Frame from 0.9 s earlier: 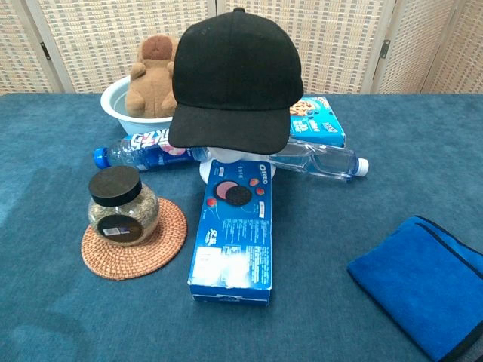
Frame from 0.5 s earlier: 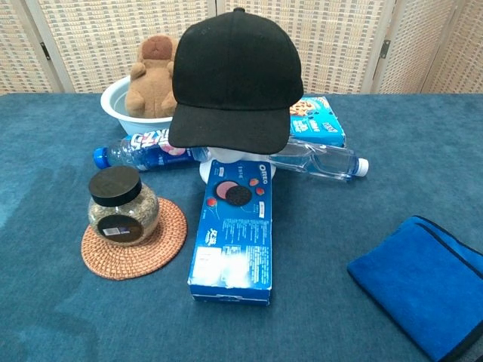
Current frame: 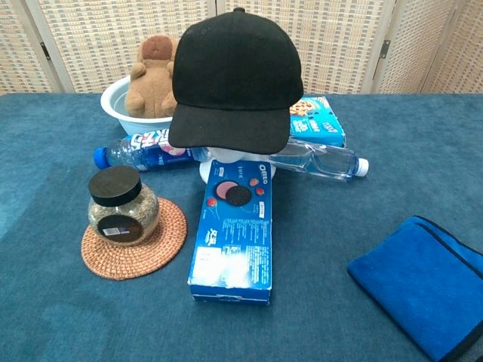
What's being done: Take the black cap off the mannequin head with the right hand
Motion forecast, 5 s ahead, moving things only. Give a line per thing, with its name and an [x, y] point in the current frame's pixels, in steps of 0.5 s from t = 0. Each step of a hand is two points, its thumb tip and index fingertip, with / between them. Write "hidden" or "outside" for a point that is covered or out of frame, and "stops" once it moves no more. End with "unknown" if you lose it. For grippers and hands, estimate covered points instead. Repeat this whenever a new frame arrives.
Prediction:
black baseball cap: [235, 82] [235, 82] [235, 82] [235, 82] [235, 82] [229, 78] [232, 75] [233, 68] [232, 54] [227, 38] [229, 20]
five-fingered robot hand: outside [414, 148]/[358, 69] [371, 150]/[311, 62] [315, 159]/[247, 69] [284, 167]/[214, 87] [261, 158]/[197, 79] [248, 136]/[229, 112] [246, 114]/[239, 98] [244, 61]/[243, 50] [248, 17]/[251, 2] outside

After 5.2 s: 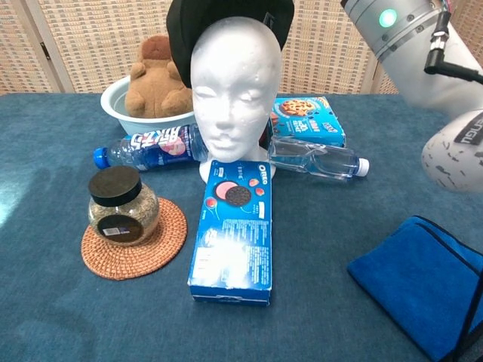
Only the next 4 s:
black baseball cap: [230, 14] [266, 2] [336, 8] [398, 40] [413, 93] [402, 112] [406, 126] [409, 136] [409, 136]
five-fingered robot hand: outside outside outside outside [439, 57]/[447, 37] [426, 115]/[425, 97] [444, 159]/[428, 103] [479, 162]/[459, 74] outside

